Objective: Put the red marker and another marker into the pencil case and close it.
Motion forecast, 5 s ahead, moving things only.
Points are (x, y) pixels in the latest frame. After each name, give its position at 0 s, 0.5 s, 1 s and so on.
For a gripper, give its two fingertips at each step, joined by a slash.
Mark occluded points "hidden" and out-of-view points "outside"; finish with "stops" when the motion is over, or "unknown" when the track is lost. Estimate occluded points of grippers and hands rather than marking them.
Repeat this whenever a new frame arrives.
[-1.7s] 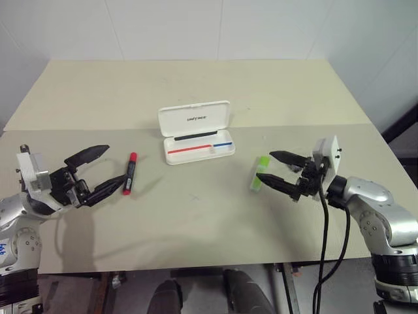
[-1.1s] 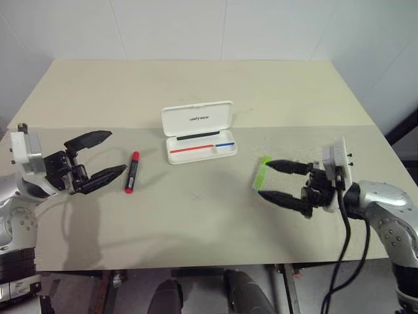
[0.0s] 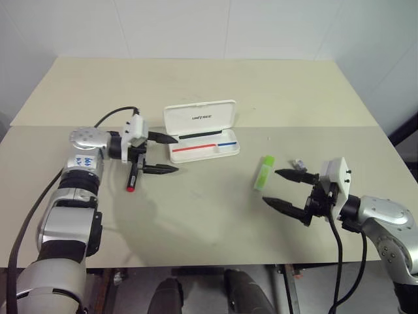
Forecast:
white pencil case: (202, 132) (203, 132) (203, 132) (204, 137) (206, 150) (208, 163) (206, 172) (201, 179) stops
left gripper: (178, 142)/(179, 169) (184, 147)/(185, 174) (190, 153)/(191, 178) (191, 160)/(192, 179) (189, 174)/(190, 186) (187, 188)/(188, 194) (186, 198)/(186, 202) (183, 206)/(183, 210) (186, 206)/(185, 223) (190, 202)/(189, 237) (166, 170)/(178, 204)
right gripper: (274, 171)/(263, 198) (280, 172)/(266, 197) (286, 172)/(269, 195) (288, 171)/(270, 194) (287, 167)/(269, 190) (286, 162)/(269, 187) (285, 162)/(268, 186) (283, 162)/(266, 186) (282, 162)/(266, 187) (283, 164)/(267, 188) (281, 158)/(269, 186)

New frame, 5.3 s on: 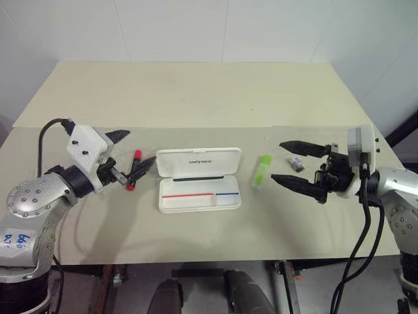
red and black marker: (135, 170) (137, 169) (139, 168) (139, 167) (118, 142) (136, 112) (189, 140) (209, 175) (208, 179) (202, 183) (202, 184)
left gripper: (130, 132)/(156, 157) (111, 159)/(142, 159) (127, 162)/(144, 163) (140, 164)/(146, 166) (120, 138)/(127, 141) (141, 105)/(145, 113) (195, 135)/(196, 145) (213, 170)/(213, 179) (213, 173)/(212, 185) (216, 168)/(215, 195) (222, 162)/(225, 201)
right gripper: (279, 145)/(271, 176) (266, 133)/(262, 167) (268, 138)/(263, 171) (270, 141)/(264, 173) (273, 140)/(267, 173) (276, 144)/(274, 178) (278, 151)/(283, 192) (275, 155)/(277, 194) (276, 153)/(275, 191) (276, 152)/(275, 190) (276, 154)/(270, 186)

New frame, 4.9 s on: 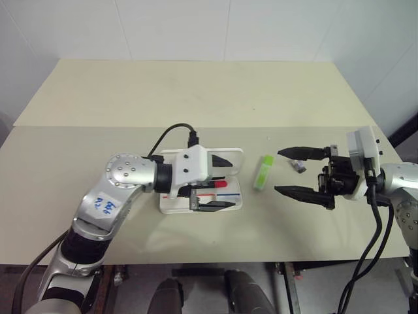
white pencil case: (201, 181) (198, 180) (195, 181) (195, 181) (195, 181) (193, 182) (191, 183) stops
red and black marker: (202, 184) (200, 184) (198, 186) (197, 186) (197, 186) (195, 186) (193, 187) stops
green highlighter: (264, 173) (262, 172) (260, 172) (259, 171) (261, 170) (265, 162) (263, 118) (229, 137) (204, 191) (193, 194) (182, 197)
small purple-grey eraser: (298, 166) hidden hidden hidden hidden hidden (289, 162) (289, 162) hidden hidden hidden
left gripper: (233, 166)/(236, 204) (178, 146)/(181, 191) (149, 144)/(147, 193) (143, 148)/(137, 197) (138, 153)/(133, 201) (136, 151)/(132, 198) (138, 150)/(135, 196) (127, 158)/(125, 200) (121, 175)/(120, 219) (114, 179)/(114, 223) (107, 183)/(108, 227)
right gripper: (278, 152)/(274, 188) (269, 158)/(253, 179) (272, 160)/(251, 172) (272, 163)/(246, 171) (267, 164)/(253, 170) (268, 157)/(258, 161) (262, 112)/(250, 118) (225, 124)/(215, 138) (199, 181)/(195, 197) (187, 185)/(185, 200) (176, 190)/(174, 203)

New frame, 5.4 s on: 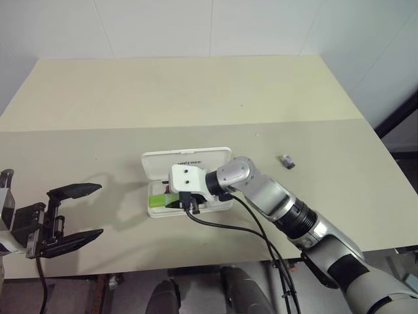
white pencil case: (187, 182) (186, 183) (184, 184) (185, 184) (188, 183) (189, 182) (189, 182) (192, 182) stops
green highlighter: (174, 200) (174, 203) (175, 206) (176, 206) (179, 204) (180, 204) (181, 204) (183, 204) stops
small purple-grey eraser: (287, 162) (285, 161) (283, 160) (283, 160) hidden (290, 162) (291, 162) (291, 164) (292, 166) (286, 170) (255, 181)
left gripper: (102, 186)/(103, 230) (102, 186)/(104, 230) (102, 184)/(104, 228) (109, 180)/(113, 224) (128, 177)/(131, 222) (142, 174)/(144, 219) (143, 171)/(145, 216) (141, 171)/(144, 216) (140, 171)/(142, 217) (138, 172)/(141, 218) (134, 178)/(135, 224)
right gripper: (167, 193)/(165, 206) (163, 189)/(166, 210) (159, 184)/(166, 215) (172, 184)/(173, 220) (223, 174)/(215, 205) (278, 153)/(262, 172) (292, 151)/(274, 166) (292, 156)/(278, 168) (292, 160)/(281, 169) (285, 166)/(278, 172) (253, 177)/(248, 185)

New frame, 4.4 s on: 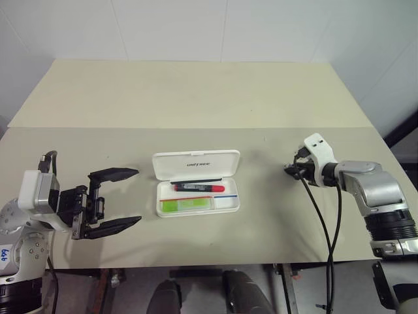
small purple-grey eraser: (292, 167) (261, 179) (231, 190) (221, 195) (221, 198) (220, 201) (221, 201) (223, 200) stops
left gripper: (139, 171)/(142, 217) (135, 177)/(136, 223) (130, 183)/(130, 228) (112, 184)/(114, 228) (102, 181)/(105, 224) (102, 175)/(107, 218) (105, 157)/(114, 196) (110, 130)/(121, 150) (137, 133)/(144, 147) (164, 137)/(167, 143) (184, 148)/(184, 150)
right gripper: (292, 164)/(284, 169) (259, 175)/(254, 182) (227, 186)/(224, 195) (216, 191)/(215, 200) (217, 188)/(217, 206) (222, 178)/(222, 210) (238, 164)/(236, 195) (266, 145)/(259, 177) (278, 147)/(271, 181) (291, 149)/(284, 185) (299, 149)/(291, 185)

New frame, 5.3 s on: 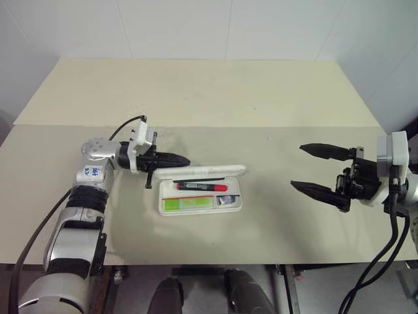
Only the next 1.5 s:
left gripper: (189, 161)/(189, 164) (194, 194)/(193, 197) (196, 196)/(195, 199) (199, 160)/(199, 163)

